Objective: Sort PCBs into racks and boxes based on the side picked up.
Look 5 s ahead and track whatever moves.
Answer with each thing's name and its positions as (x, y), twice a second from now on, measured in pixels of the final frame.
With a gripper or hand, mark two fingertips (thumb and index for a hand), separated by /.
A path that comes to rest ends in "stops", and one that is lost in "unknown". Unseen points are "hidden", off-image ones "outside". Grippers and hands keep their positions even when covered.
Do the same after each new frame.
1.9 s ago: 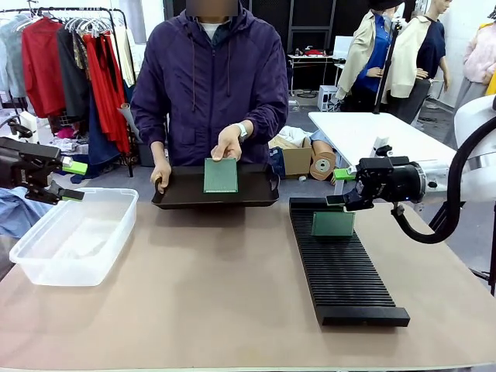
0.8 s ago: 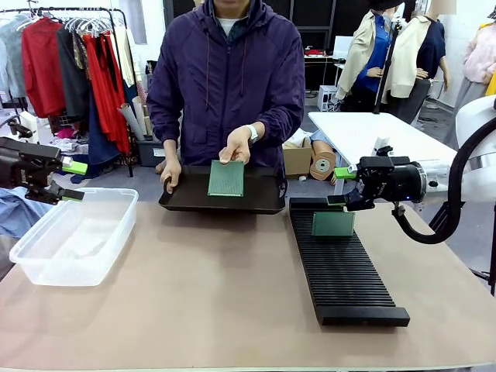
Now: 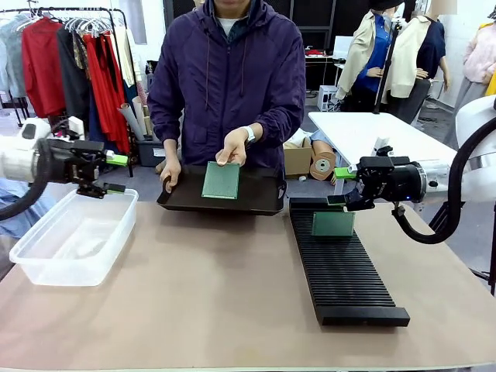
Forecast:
green circuit board: (221, 180) (218, 180) (215, 181) (213, 183) (212, 185) stops
hand on the right: (220, 164)/(229, 169) (217, 164)/(225, 170) (214, 165)/(223, 170) (212, 167)/(221, 172) (212, 168)/(221, 173) (212, 168)/(222, 173) (211, 170)/(222, 174) (211, 171)/(222, 174) (218, 169)/(226, 174) (226, 168)/(229, 174) (233, 166)/(233, 174)
robot's left gripper: (129, 163)/(128, 189) (161, 167)/(162, 192) (185, 165)/(188, 190) (202, 167)/(203, 192) (212, 170)/(211, 194) (215, 175)/(214, 193) (217, 182)/(217, 187) stops

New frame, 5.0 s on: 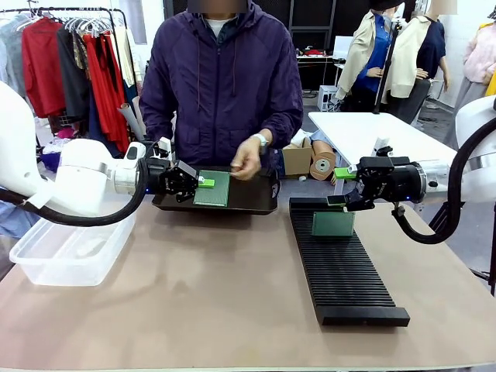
green circuit board: (212, 188) (212, 188) (212, 188) (204, 187) (185, 182) (166, 178) (140, 185) (111, 195) (95, 200) (84, 205) (87, 218)
black tray: (216, 189) (214, 188) (215, 187) (218, 187) (220, 187) (222, 187) (226, 187) (229, 187) stops
hand on the left: (165, 184)/(161, 191) (162, 183)/(159, 189) (162, 183)/(159, 189) (164, 182)/(162, 189) (168, 181)/(164, 188) (172, 180)/(167, 187) (175, 180)/(171, 187) (177, 180)/(174, 186) stops
hand on the right: (233, 166)/(233, 174) (282, 178)/(282, 191) (278, 181)/(271, 192) (281, 181)/(273, 192) (284, 183)/(276, 193) (287, 184)/(278, 193) (292, 185)/(282, 195) (295, 186)/(285, 195) stops
robot's left gripper: (218, 185)/(218, 185) (218, 185)/(218, 185) (218, 185)/(218, 185) (218, 185)/(218, 185) (204, 182)/(204, 183) (173, 173)/(173, 174) (148, 182)/(148, 183) (118, 194)/(117, 195) (92, 196)/(91, 196) (87, 201)/(86, 201) (91, 217)/(91, 217)

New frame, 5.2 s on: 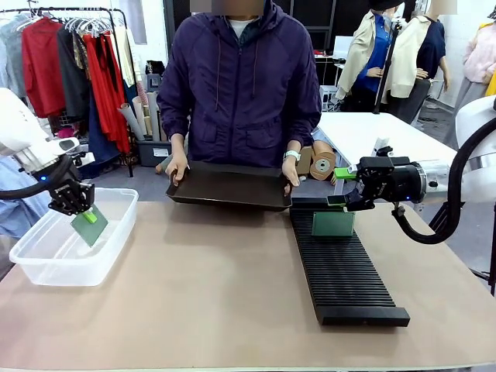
green circuit board: (89, 225) (95, 230) (99, 231) (99, 234) (98, 239) (97, 244) stops
robot's left gripper: (94, 224)/(93, 224) (100, 232)/(99, 232) (103, 231)/(102, 231) (106, 226)/(98, 230) (106, 216)/(84, 225) (103, 204)/(73, 213) (103, 206)/(73, 215) (109, 192)/(85, 207) (113, 181)/(98, 204) (114, 169)/(108, 196) (115, 169)/(111, 197)

